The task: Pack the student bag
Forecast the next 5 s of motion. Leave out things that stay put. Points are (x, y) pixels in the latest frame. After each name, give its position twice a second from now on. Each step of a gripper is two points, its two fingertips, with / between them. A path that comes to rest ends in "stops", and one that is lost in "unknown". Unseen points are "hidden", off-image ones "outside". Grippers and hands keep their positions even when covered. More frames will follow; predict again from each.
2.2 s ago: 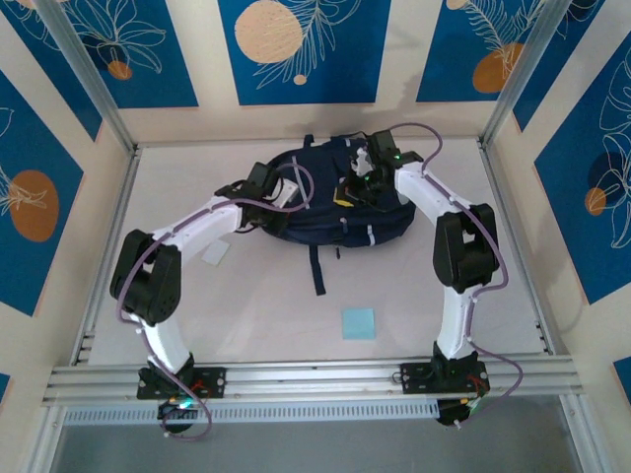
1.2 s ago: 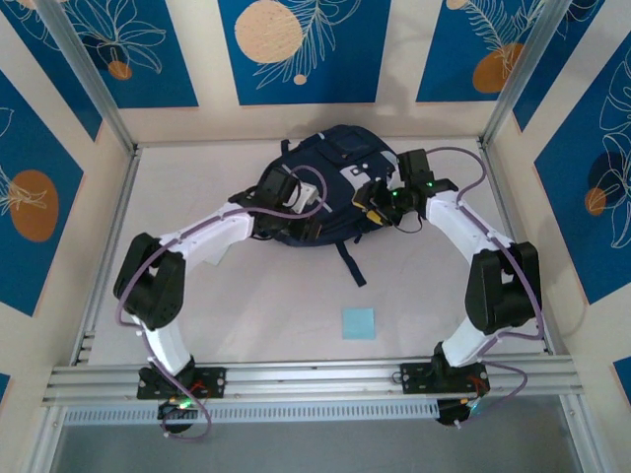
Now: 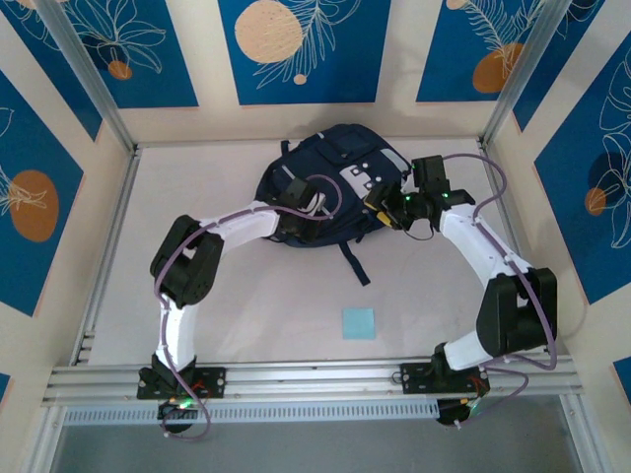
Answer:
navy blue backpack: (335, 186) (338, 190) (338, 196) (339, 200) (341, 202) (343, 201) (343, 197) (342, 193) (340, 191) stops
robot's left gripper: (313, 233)/(313, 233) (326, 224)/(326, 224) (332, 235)/(332, 235) (288, 218)/(288, 218) (307, 230)/(308, 230) (345, 218)/(345, 218) (348, 226)/(348, 226) (306, 216)/(306, 216) (297, 202)/(298, 203) (271, 203)/(302, 207) (259, 206)/(289, 199)
robot's right gripper: (367, 202)/(378, 214) (354, 219)/(368, 237) (343, 224)/(344, 227) (356, 225)/(357, 226) (377, 201)/(384, 208) (383, 202)/(398, 230) (370, 230)/(376, 242) (366, 238)/(366, 239) (360, 235)/(361, 236) (337, 280)/(371, 291) (345, 323)/(382, 323)

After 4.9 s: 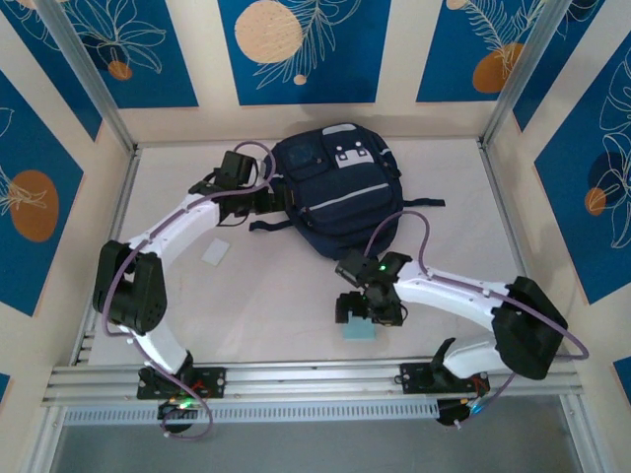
light blue sticky note pad: (358, 323) (358, 323) (368, 305) (406, 244) (426, 229) (426, 228) (406, 228) (379, 217) (360, 203) (354, 201) hidden
robot's left gripper: (258, 205)/(288, 200) (262, 205)/(291, 198) (266, 201)/(294, 196) (319, 191)/(342, 206) (332, 209)/(349, 227) (338, 218)/(339, 218) (342, 201)/(342, 201) (344, 197)/(344, 197) (344, 195)/(344, 195) (339, 194)/(340, 194) (255, 197)/(288, 200)
robot's right gripper: (346, 320)/(383, 321) (344, 329)/(371, 326) (350, 315)/(369, 314) (396, 239)/(411, 250) (417, 217)/(427, 232) (417, 216)/(427, 230) (402, 217)/(411, 230) (362, 198)/(377, 217) (357, 199)/(364, 208) (353, 195)/(358, 201) (362, 201)/(387, 222)

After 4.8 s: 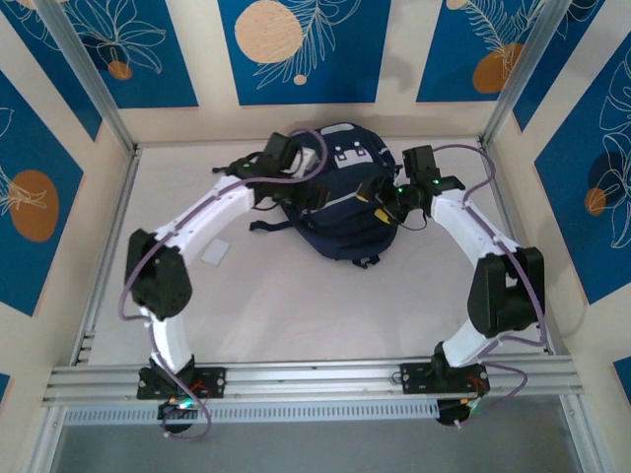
small white card: (216, 252) (216, 252) (216, 252) (216, 252) (216, 252) (269, 227) (302, 225) (317, 223) (376, 214) (420, 225) (397, 228)
robot's left gripper: (293, 190)/(321, 197) (215, 223)/(249, 221) (199, 247)/(233, 244) (204, 256)/(232, 257) (214, 254)/(228, 255) (264, 220)/(277, 222) (301, 226)/(313, 229) (302, 225)/(318, 230) (307, 207)/(329, 216) (337, 210)/(355, 225) (346, 215)/(346, 215)
robot's right gripper: (359, 197)/(376, 212) (367, 204)/(393, 225) (365, 212)/(390, 234) (365, 212)/(390, 234) (366, 211)/(391, 233) (335, 204)/(356, 221) (312, 206)/(328, 219) (319, 214)/(320, 214) (385, 207)/(385, 208) (431, 219)/(431, 219) (414, 218)/(414, 219)

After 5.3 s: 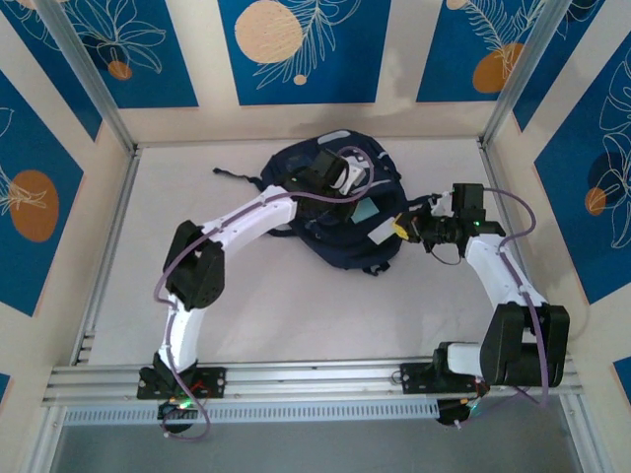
navy blue backpack: (337, 199) (339, 204) (340, 209) (341, 214) (343, 214) (344, 213) (344, 212) (344, 210) (343, 208) stops
robot's left gripper: (355, 208)/(355, 208) (365, 216)/(366, 216) (365, 214)/(365, 215) (333, 213)/(349, 212) (304, 222)/(319, 216) (327, 223)/(327, 223) (329, 223)/(329, 223) (327, 222)/(327, 222) (323, 219)/(323, 219) (321, 216)/(322, 216) (298, 190)/(316, 183)
robot's right gripper: (394, 224)/(394, 224) (368, 222)/(369, 222) (384, 218)/(392, 229) (375, 236)/(386, 245) (348, 252)/(362, 260) (325, 250)/(338, 258) (335, 249)/(346, 255) (341, 250)/(342, 250) (355, 258)/(355, 258) (376, 248)/(376, 248) (318, 236)/(318, 236)

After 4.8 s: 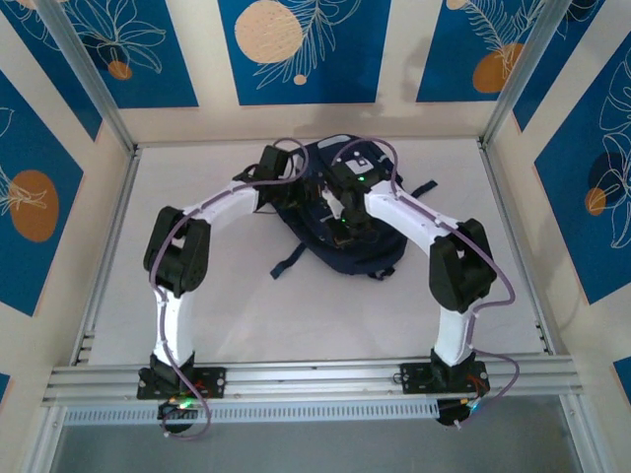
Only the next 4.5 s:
navy blue backpack: (342, 205) (338, 205) (333, 205) (330, 209) (326, 204) (321, 206) (317, 210) stops
robot's left gripper: (309, 198)/(318, 195) (286, 208)/(302, 197) (301, 217)/(302, 216) (293, 220)/(294, 220) (295, 215)/(296, 215) (287, 220)/(288, 220) (248, 218)/(278, 219) (190, 226)/(225, 228) stops
robot's right gripper: (342, 244)/(342, 244) (305, 232)/(306, 232) (307, 241)/(307, 241) (372, 247)/(372, 247) (387, 203)/(387, 203) (378, 190)/(389, 179) (384, 206)/(414, 196) (400, 225)/(433, 225) (405, 221)/(438, 224) (404, 219)/(437, 221)

